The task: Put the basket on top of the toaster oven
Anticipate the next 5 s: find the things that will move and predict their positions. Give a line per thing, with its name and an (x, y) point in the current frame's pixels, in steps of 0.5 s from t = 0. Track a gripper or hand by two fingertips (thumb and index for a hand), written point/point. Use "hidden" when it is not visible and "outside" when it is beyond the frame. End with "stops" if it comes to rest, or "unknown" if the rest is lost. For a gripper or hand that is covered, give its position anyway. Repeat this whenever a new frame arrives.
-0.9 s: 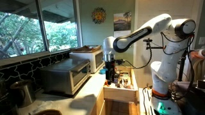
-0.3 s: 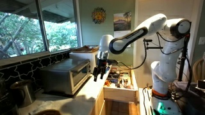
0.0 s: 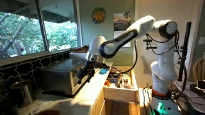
round wicker basket: (45, 114) (45, 114) (45, 114) (45, 114) (45, 114) (45, 114) (45, 114) (44, 113) (42, 112) (33, 106) (32, 104)
human hand: outside outside outside outside outside outside outside outside (203, 36)/(201, 38) (200, 33)/(197, 35) outside
gripper: (88, 82)/(80, 84) (80, 90)/(70, 91) (84, 92)/(74, 96) (74, 101)/(64, 111) (68, 103)/(57, 112) (64, 109)/outside outside outside (60, 107)/(59, 108) (61, 91)/(60, 91) (61, 93)/(60, 94)

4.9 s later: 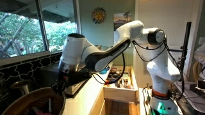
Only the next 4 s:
round wicker basket: (33, 107) (29, 98) (35, 84) (41, 70) (48, 58) (54, 56) (63, 55) (65, 56) (64, 58)
human hand: outside (202, 44)/(199, 48) (201, 47)/(200, 51) (200, 51)/(201, 54) (199, 54)/(202, 57) (195, 57)/(199, 60) (191, 61)/(195, 65) (191, 63)/(194, 67) (194, 65)/(198, 68)
gripper: (62, 93)/(60, 94) (60, 84)/(59, 85) (65, 60)/(63, 60) (66, 61)/(64, 60) (69, 59)/(68, 59) (72, 58)/(71, 57) (76, 58)/(76, 57) (77, 58)/(76, 58) (75, 61)/(75, 60)

